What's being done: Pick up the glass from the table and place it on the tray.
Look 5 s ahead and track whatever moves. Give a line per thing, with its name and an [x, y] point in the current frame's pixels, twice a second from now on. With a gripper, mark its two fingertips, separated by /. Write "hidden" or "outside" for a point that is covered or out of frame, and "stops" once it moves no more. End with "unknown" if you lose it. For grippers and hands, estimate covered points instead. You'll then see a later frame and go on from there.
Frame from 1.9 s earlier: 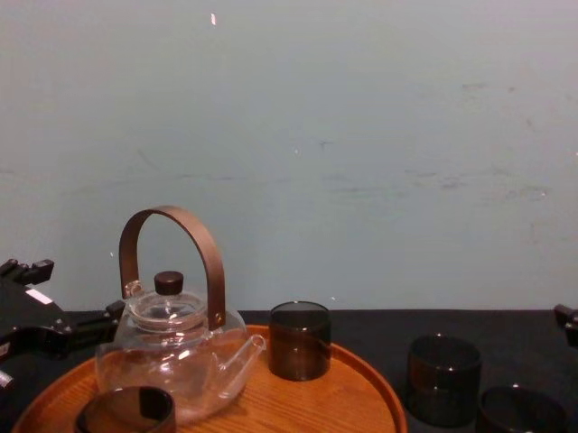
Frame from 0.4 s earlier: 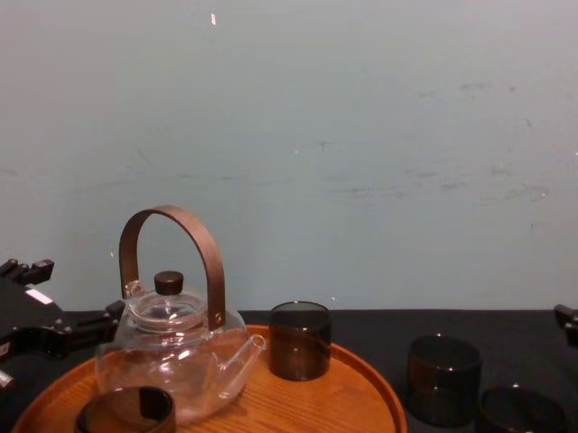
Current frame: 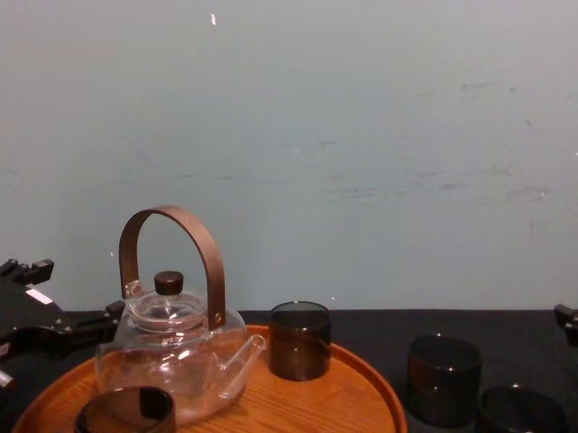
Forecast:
right gripper: [559, 315]/[576, 285] [555, 309]/[576, 280] [540, 329]/[576, 295] [534, 367]/[576, 328] [529, 401]/[576, 357] [523, 425]/[576, 378] [513, 431]/[576, 394] [503, 431]/[569, 400] [494, 431]/[556, 400] [488, 431]/[547, 400] [488, 431]/[545, 399]

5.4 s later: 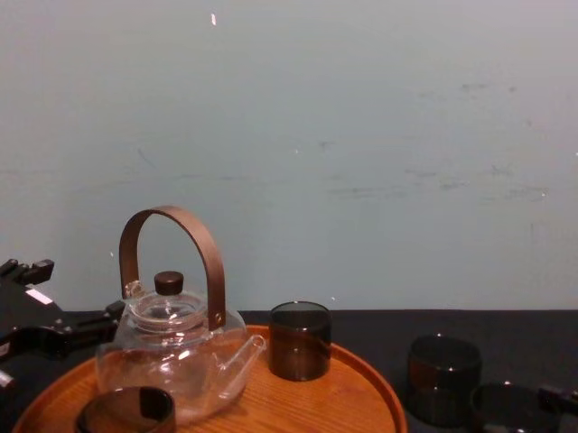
smoky glass cup: [514, 425] [472, 390] [380, 376] [312, 392] [278, 412] [268, 421] [266, 427] stops
right gripper: [488, 431]/[544, 398] [446, 393]/[503, 350] [354, 379]/[414, 333] [285, 401]/[347, 350] [250, 427]/[311, 373] [239, 431]/[302, 385] [235, 431]/[301, 392] [232, 431]/[307, 387] [256, 412]/[328, 358] [311, 387]/[378, 330] [373, 401]/[440, 344]

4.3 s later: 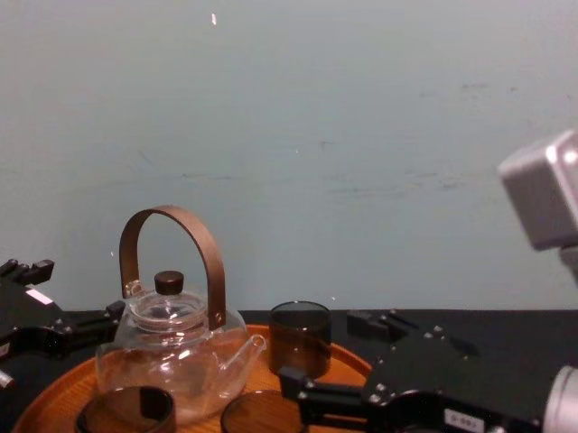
right gripper: [285, 382]/[353, 324] [348, 395]/[415, 338] [411, 409]/[478, 353] [471, 419]/[537, 364] [508, 407]/[573, 362] [501, 387]/[564, 352] [474, 383]/[536, 350] [446, 380]/[509, 348] [433, 376]/[494, 344] [424, 373]/[482, 342] [414, 372]/[470, 341]

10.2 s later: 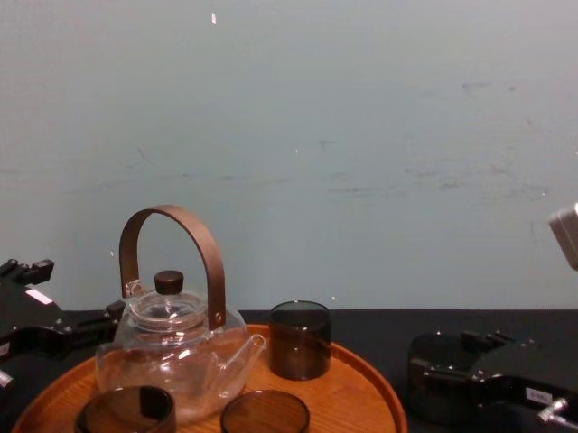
smoky glass cup: [443, 379] [428, 367] [413, 356] [398, 345] [366, 351] [333, 357] [336, 370] [337, 371] [336, 382] stops
right gripper: [414, 371]/[466, 341] [399, 359]/[452, 329] [385, 348]/[438, 317] [370, 336]/[424, 305] [337, 343]/[390, 310] [304, 350]/[356, 316] [306, 364]/[358, 329] [308, 364]/[360, 330] [312, 363]/[369, 327] [355, 324]/[412, 288] [461, 309]/[523, 278]

